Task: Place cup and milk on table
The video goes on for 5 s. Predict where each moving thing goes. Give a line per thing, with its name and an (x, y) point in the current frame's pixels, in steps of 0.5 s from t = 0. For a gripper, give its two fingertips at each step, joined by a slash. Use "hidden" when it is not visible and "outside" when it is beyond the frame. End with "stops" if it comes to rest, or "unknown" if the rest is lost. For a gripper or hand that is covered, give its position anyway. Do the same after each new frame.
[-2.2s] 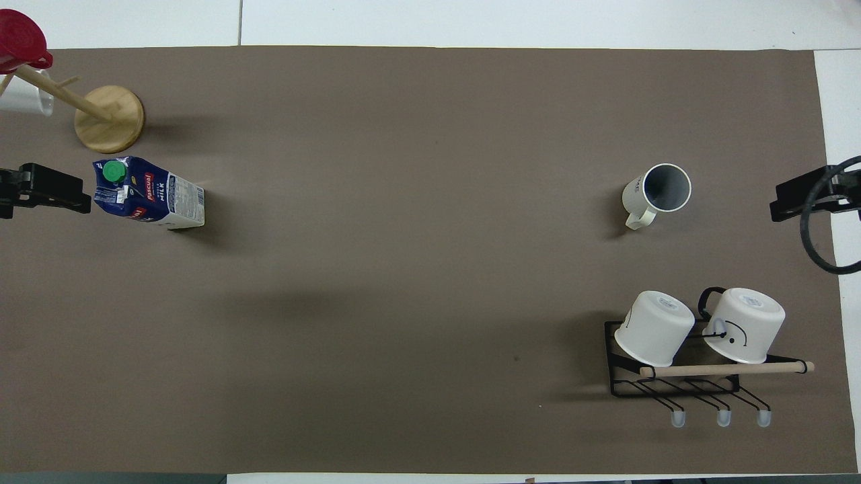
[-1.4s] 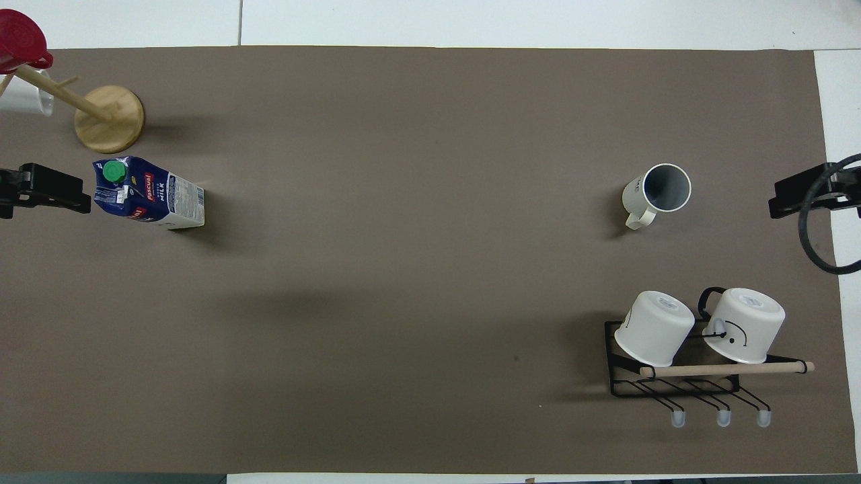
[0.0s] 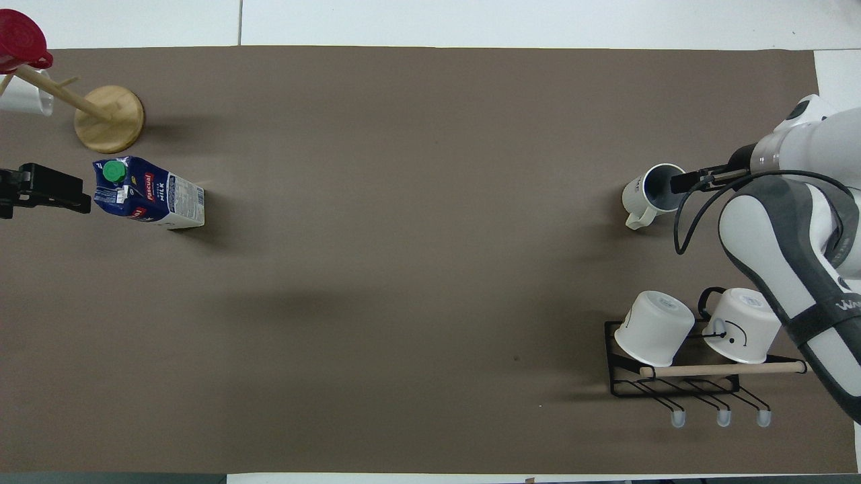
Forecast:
white mug with grey interior: (657, 194) (657, 194) (651, 188) (598, 170) (501, 188) (466, 212) (463, 217) stops
robot's left gripper: (81, 204)/(8, 210) (81, 204)/(8, 210) (81, 204)/(8, 210) (81, 204)/(8, 210) (81, 204)/(8, 210) (80, 204)/(7, 210) (76, 195)/(3, 202) (106, 182)/(39, 188) (145, 177)/(87, 183) (149, 182)/(97, 188) (138, 183)/(112, 186)
robot's right gripper: (727, 176)/(676, 183) (710, 176)/(665, 182) (678, 178)/(672, 179) (634, 153)/(632, 154) (518, 166)/(516, 167) (483, 191)/(482, 193) (477, 195)/(476, 197) (475, 194)/(473, 197) (535, 161)/(498, 189) (696, 154)/(633, 173) (839, 191)/(760, 195)

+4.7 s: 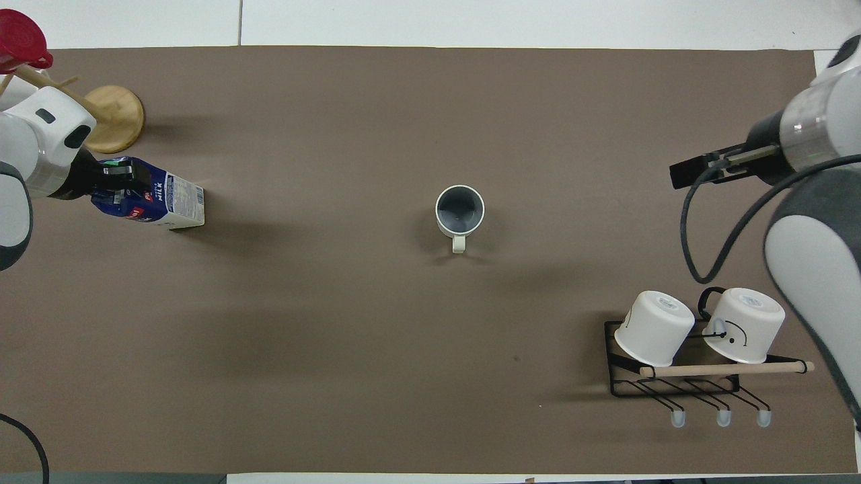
blue milk carton: (149, 194) (146, 189) (231, 175) (321, 182) (357, 189) (386, 200) (400, 200) stops
robot's left gripper: (147, 183)/(105, 188) (135, 180)/(107, 184) (213, 163)/(187, 167) (326, 171)/(301, 175) (361, 178)/(337, 181) (391, 192)/(367, 196) (409, 196)/(386, 200) (408, 195)/(385, 199) (417, 193)/(377, 199) (425, 178)/(366, 189) (321, 158)/(261, 171)
robot's right gripper: (742, 162)/(674, 177) outside/(786, 201) (846, 219)/(764, 205) outside/(781, 213) outside/(781, 214) outside/(781, 214) outside/(781, 214) outside/(781, 214) (859, 203)/(776, 198) stops

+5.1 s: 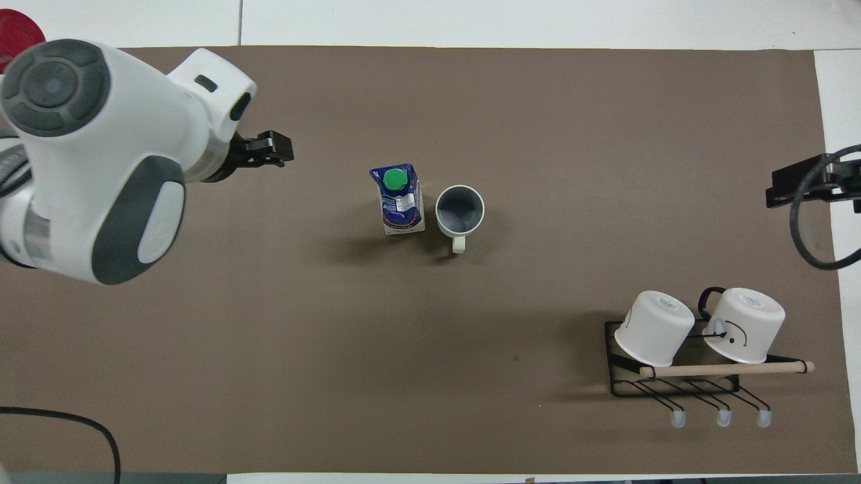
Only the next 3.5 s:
robot's left gripper: (280, 157)/(219, 169) (165, 169)/(101, 178) (100, 171)/(29, 178) (82, 189)/(9, 195) (86, 204)/(14, 210) stops

